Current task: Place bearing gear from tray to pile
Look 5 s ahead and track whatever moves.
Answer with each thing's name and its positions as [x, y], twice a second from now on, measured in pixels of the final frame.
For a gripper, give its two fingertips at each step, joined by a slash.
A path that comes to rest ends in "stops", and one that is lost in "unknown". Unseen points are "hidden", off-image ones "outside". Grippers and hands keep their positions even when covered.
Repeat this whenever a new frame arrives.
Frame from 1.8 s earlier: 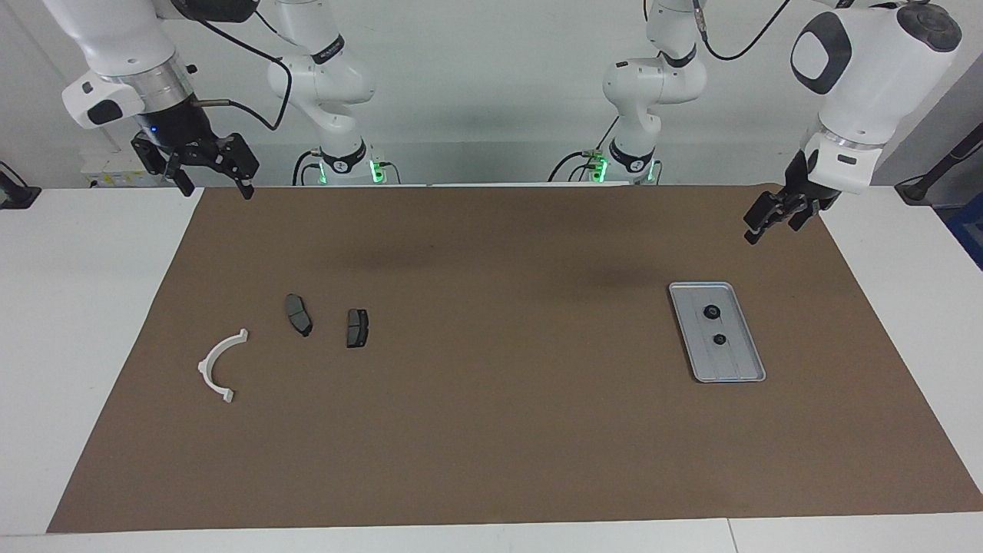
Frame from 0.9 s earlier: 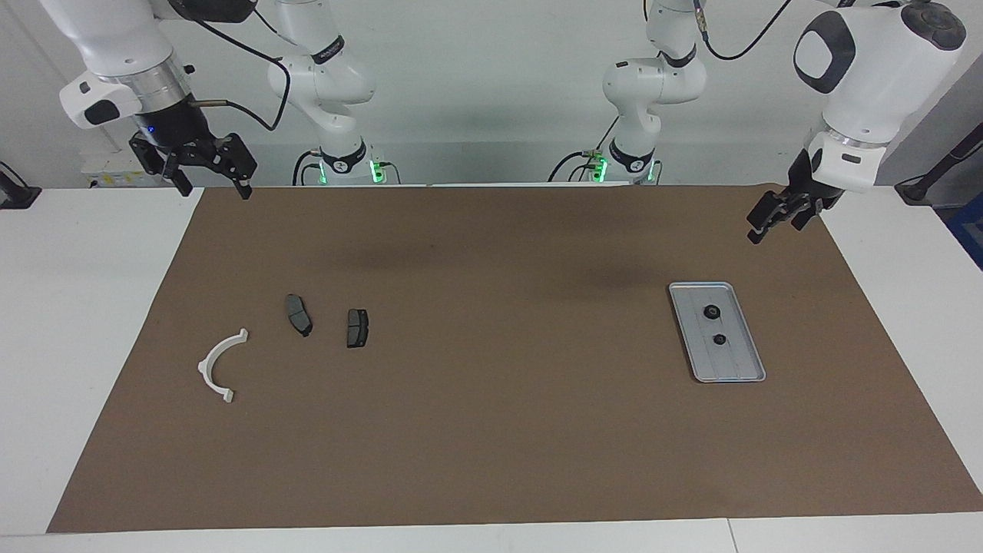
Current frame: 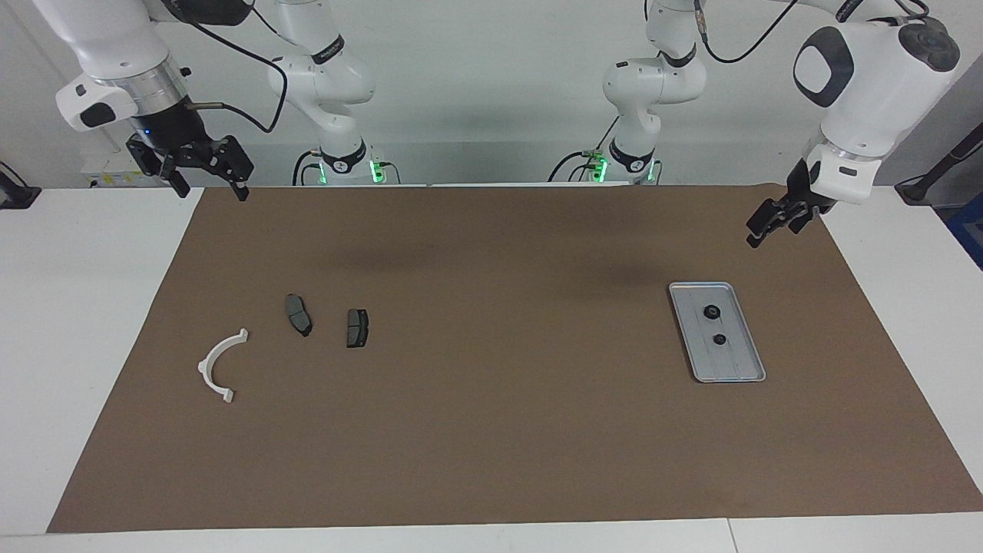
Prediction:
robot's left gripper: [756, 242]/[795, 229] [734, 274]/[771, 262] [713, 287]/[747, 281] [708, 308]/[732, 304] [707, 312]/[730, 308] [705, 316]/[728, 312] stops
robot's right gripper: [187, 194]/[242, 197] [187, 195]/[242, 198] [187, 198]/[242, 201] [188, 219]/[243, 222] [186, 226]/[241, 229] [188, 251]/[243, 254] stops

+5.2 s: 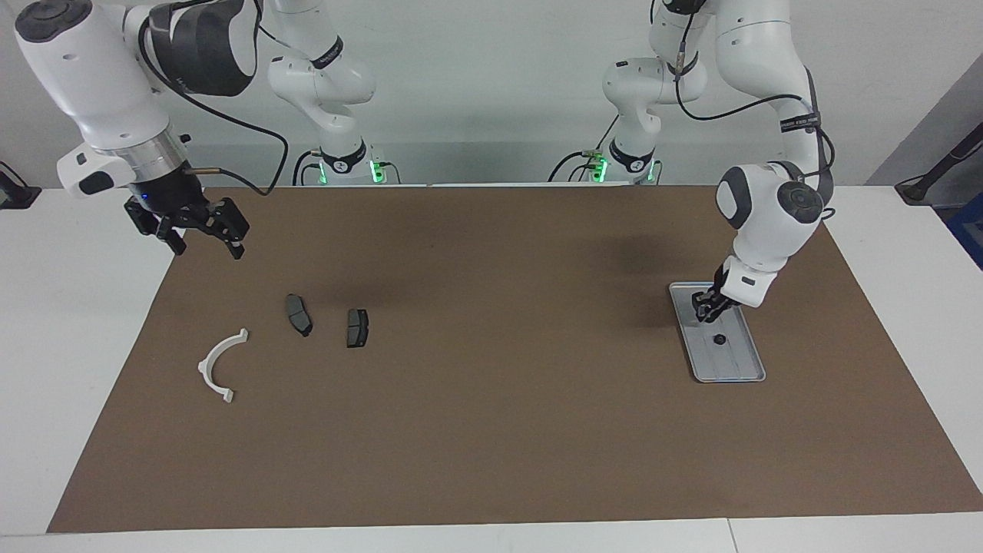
larger black bearing gear: [705, 313] [637, 315] [565, 313] [521, 319] [520, 324] [526, 330] stops
robot's left gripper: [702, 320]/[715, 316] [637, 321]/[649, 315] [559, 310]/[571, 303] [517, 326]/[529, 319] [515, 327]/[527, 320] [522, 340]/[546, 324] [571, 344]/[603, 321] [683, 340]/[716, 319] [714, 337]/[737, 328] stops
robot's right gripper: [183, 251]/[237, 255] [181, 251]/[235, 255] [181, 252]/[236, 255] [228, 281]/[284, 281] [262, 287]/[318, 284] [268, 288]/[324, 284] [298, 297]/[352, 295] [367, 302]/[418, 300] [456, 309]/[503, 300] [494, 328]/[538, 321] [515, 331]/[558, 326]

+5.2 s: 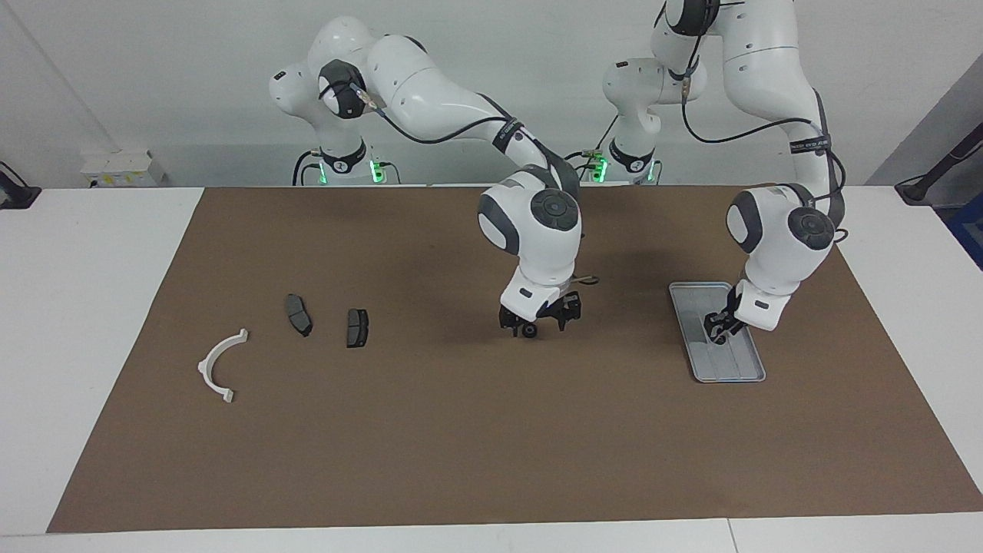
larger black bearing gear: [528, 330] [528, 330] [528, 330] [528, 330] [528, 330] [531, 330] [534, 329] [532, 330] [504, 339] [371, 329] [263, 324]
smaller black bearing gear: [719, 338] [719, 338] [718, 338] [717, 338] [714, 337] [710, 335] [707, 334] [695, 333] [677, 333] [608, 324] [538, 320]
robot's left gripper: [714, 339]/[733, 333] [712, 341]/[730, 335] [711, 342]/[727, 337] [714, 341]/[724, 338] [712, 340]/[721, 337] [709, 336]/[718, 332] [706, 336]/[714, 332] [695, 337]/[704, 333] [677, 337]/[685, 332] [604, 330]/[611, 324] [536, 322]/[545, 316]
robot's right gripper: [516, 334]/[559, 330] [514, 337]/[556, 333] [510, 334]/[551, 330] [511, 331]/[551, 326] [516, 330]/[556, 325] [514, 333]/[550, 329] [524, 332]/[544, 329] [527, 331]/[542, 329] [497, 342]/[514, 342] [376, 328]/[396, 328] [245, 323]/[264, 324]

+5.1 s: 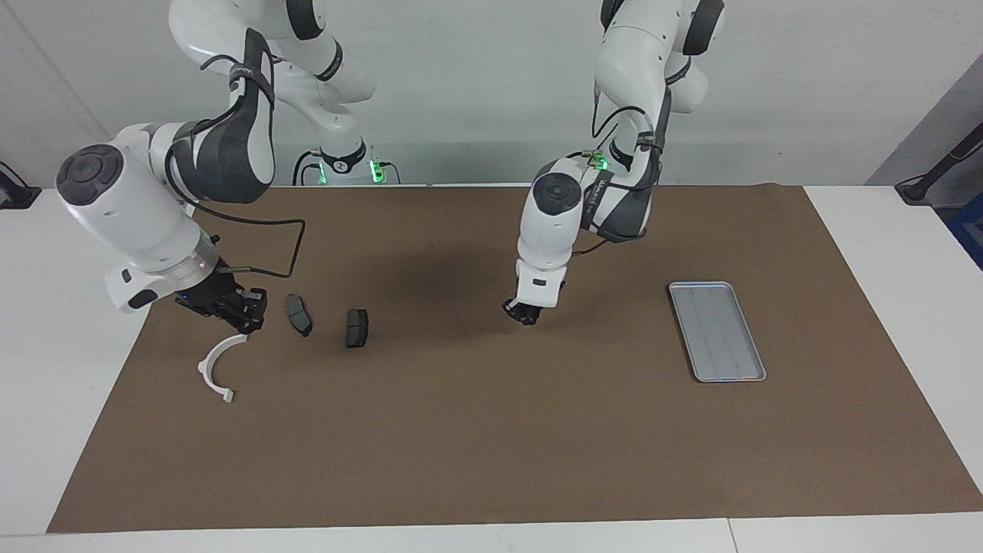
larger black bearing gear: [246, 324] [252, 328] [252, 333] [256, 340] [265, 352] [270, 360] stops
robot's left gripper: [525, 323]/[533, 318] [511, 329]/[519, 324] [512, 330]/[520, 325] [509, 333]/[526, 322] [541, 343]/[572, 319] [617, 325]/[649, 299] [674, 297]/[709, 274] [717, 251]/[755, 232] [731, 250]/[767, 230] stops
robot's right gripper: [240, 323]/[259, 324] [250, 327]/[267, 328] [243, 334]/[260, 335] [248, 340]/[265, 341] [260, 351]/[277, 352] [263, 361]/[279, 362] [262, 362]/[280, 362] [261, 362]/[284, 362] [289, 346]/[336, 341] [384, 326]/[437, 317] [454, 324]/[502, 315]

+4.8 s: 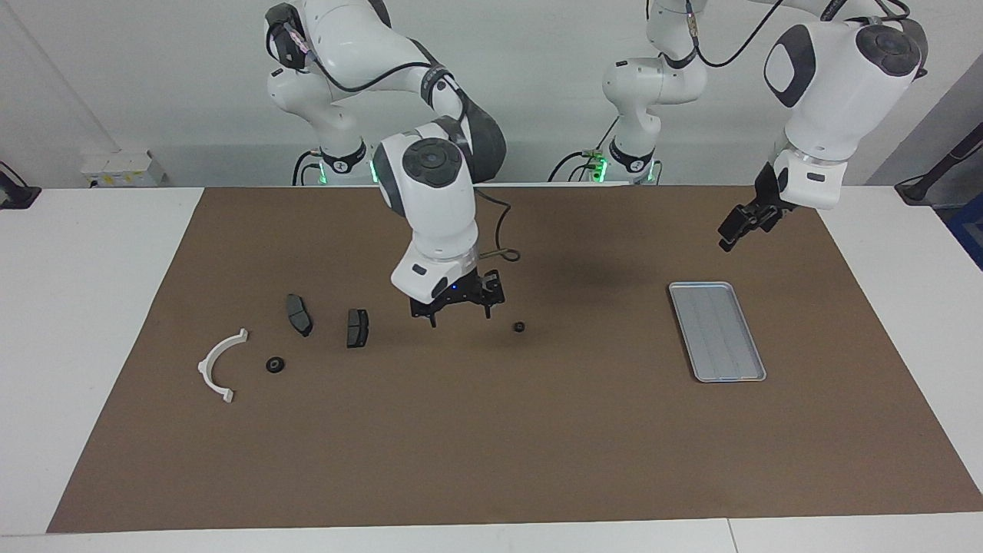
robot's right gripper: [434, 323]/[483, 315] [477, 336]/[521, 326] [500, 341]/[541, 329] [505, 339]/[545, 328] [496, 334]/[534, 324] stops

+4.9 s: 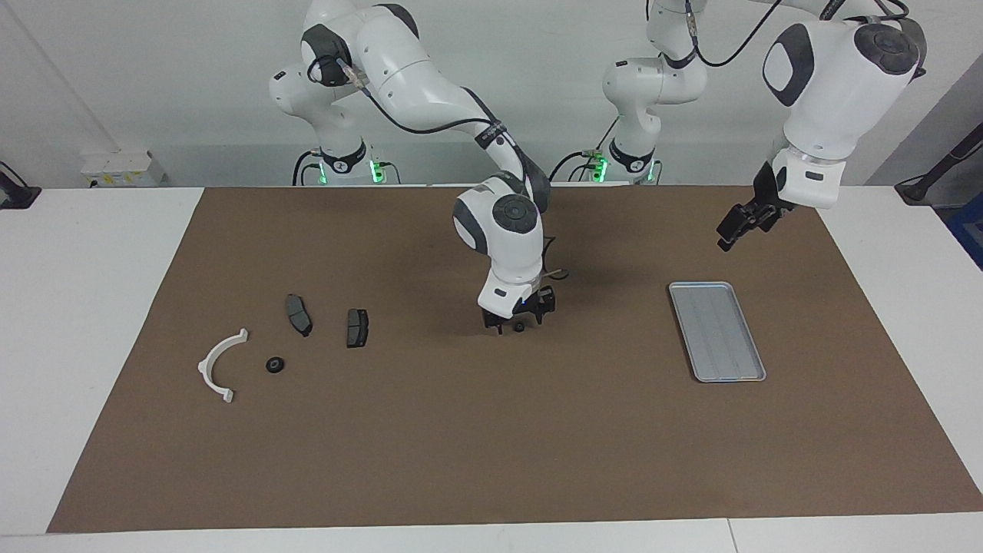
smaller black bearing gear: [519, 326] [519, 326] [519, 326] [519, 326] [519, 327] [518, 327] [505, 326] [430, 323] [316, 327] [292, 324] [285, 334]
robot's right gripper: [501, 331]/[537, 322] [504, 332]/[534, 325] [507, 332]/[532, 326] [510, 332]/[528, 327] [513, 333]/[525, 330] [514, 333]/[524, 331] [504, 335]/[515, 333] [426, 324]/[438, 324] [312, 331]/[325, 331] [286, 328]/[298, 328] [281, 336]/[293, 336]

